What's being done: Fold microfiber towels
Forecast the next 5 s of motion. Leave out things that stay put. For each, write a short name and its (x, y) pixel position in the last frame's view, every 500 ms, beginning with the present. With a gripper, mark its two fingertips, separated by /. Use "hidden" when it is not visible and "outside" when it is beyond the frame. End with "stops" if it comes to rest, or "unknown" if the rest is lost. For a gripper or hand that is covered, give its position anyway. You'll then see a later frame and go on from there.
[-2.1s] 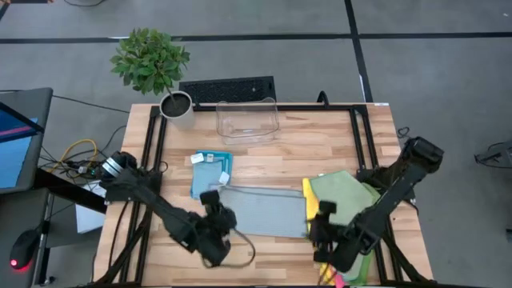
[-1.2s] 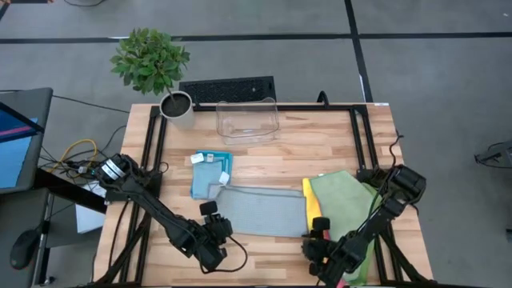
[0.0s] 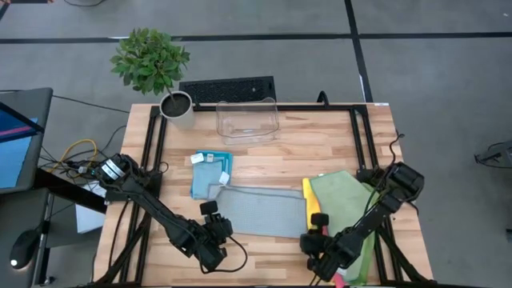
grey microfiber towel: (258, 210) (256, 209) (243, 210) (242, 212) (241, 214) stops
robot's left gripper: (227, 220)/(229, 227) (227, 220)/(229, 227) (227, 220)/(228, 227) (227, 220)/(229, 227) (228, 220)/(229, 227) (228, 219)/(230, 226) (206, 220)/(210, 228) (209, 219)/(213, 225) stops
robot's right gripper: (303, 236)/(304, 233) (292, 222)/(292, 222) (261, 227)/(260, 226) (251, 232)/(251, 231) (249, 238)/(247, 229) (252, 226)/(250, 214) (242, 242)/(240, 230) (244, 232)/(242, 221) (245, 217)/(242, 206) (245, 214)/(241, 204) (246, 214)/(243, 208)

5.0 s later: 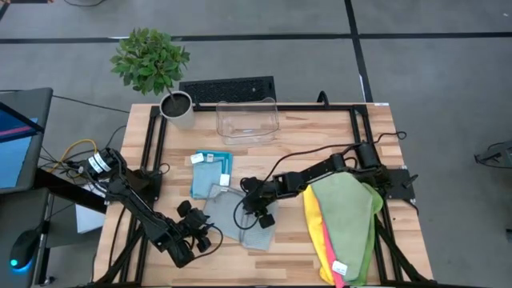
robot's left gripper: (210, 217)/(214, 223) (210, 217)/(214, 223) (210, 217)/(213, 223) (210, 217)/(214, 223) (210, 217)/(214, 223) (210, 219)/(214, 225) (194, 223)/(199, 228) (202, 223)/(206, 227) (204, 224)/(205, 224) (208, 228)/(209, 228) (208, 228)/(208, 228)
robot's right gripper: (246, 214)/(243, 208) (246, 212)/(246, 212) (246, 206)/(246, 205) (245, 202)/(244, 201) (240, 204)/(239, 201) (240, 201)/(238, 192) (240, 229)/(237, 221) (241, 228)/(238, 220) (241, 228)/(238, 220) (226, 217)/(224, 209) (213, 198)/(212, 191)

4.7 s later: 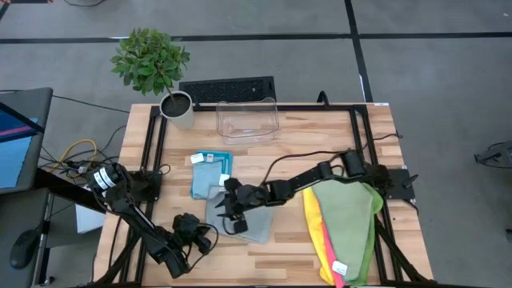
grey microfiber towel: (240, 214) (240, 214) (240, 214) (240, 214) (240, 214) (240, 214) (240, 214) (241, 213) (245, 213) (250, 214) (252, 214)
robot's left gripper: (208, 228)/(208, 228) (207, 227)/(208, 227) (207, 227)/(207, 227) (207, 227)/(208, 227) (208, 227)/(208, 227) (209, 227)/(209, 227) (209, 227)/(209, 227) (211, 226)/(211, 226) (235, 225)/(235, 225) (243, 227)/(243, 227) (246, 228)/(246, 228)
robot's right gripper: (217, 215)/(215, 206) (213, 191)/(212, 184) (215, 188)/(215, 183) (222, 188)/(221, 182) (236, 228)/(236, 225) (237, 236)/(237, 235) (238, 234)/(238, 233) (236, 232)/(236, 231) (258, 235)/(258, 234) stops

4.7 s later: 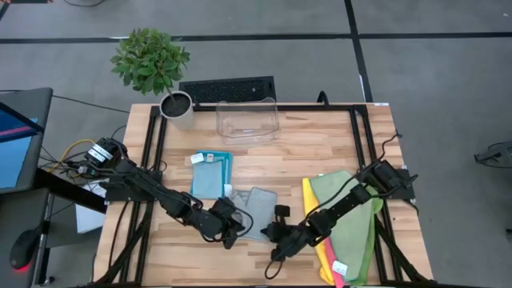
grey microfiber towel: (251, 214) (253, 214) (256, 215) (257, 215) (257, 215) (257, 216) (258, 216) (258, 216) (258, 217) (261, 219) (260, 221)
robot's left gripper: (245, 227)/(245, 227) (251, 235)/(251, 235) (254, 241)/(254, 241) (260, 240)/(260, 240) (260, 242)/(260, 243) (263, 240)/(263, 240) (265, 238)/(265, 238) (265, 239)/(265, 240) (267, 240)/(269, 248) (272, 250)/(274, 259) (269, 237)/(272, 246)

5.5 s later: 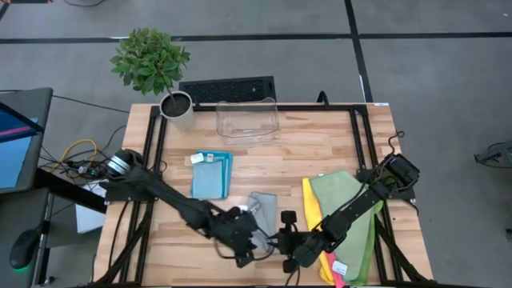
robot's left gripper: (253, 236)/(256, 246) (241, 231)/(245, 241) (240, 230)/(244, 240) (239, 228)/(243, 238) (239, 227)/(243, 238) (238, 223)/(242, 233) (237, 223)/(241, 234) (236, 223)/(241, 233) (237, 222)/(241, 233) stops
robot's right gripper: (267, 243)/(267, 238) (252, 234)/(253, 221) (246, 227)/(247, 218) (246, 227)/(247, 221) (250, 217)/(250, 217) (253, 218)/(253, 214) (244, 227)/(244, 216) (244, 220)/(245, 212) (246, 214)/(246, 213) (259, 201)/(259, 201) (262, 197)/(262, 196)

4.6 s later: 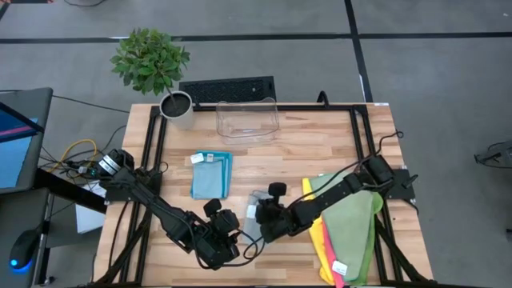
robot's left gripper: (237, 220)/(242, 230) (237, 218)/(241, 229) (237, 225)/(240, 235) (248, 231)/(248, 242) (253, 233)/(253, 244) (251, 232)/(250, 242) (251, 233)/(251, 234) (246, 228)/(246, 228) (236, 226)/(236, 226) (232, 227)/(232, 227) (231, 225)/(231, 226)
robot's right gripper: (259, 200)/(259, 200) (262, 200)/(262, 197) (277, 205)/(280, 194) (292, 215)/(296, 204) (292, 213)/(296, 203) (293, 214)/(296, 204) (293, 214)/(296, 205) (291, 216)/(294, 207) (284, 220)/(287, 211) (261, 228)/(263, 219) (254, 239)/(256, 230)

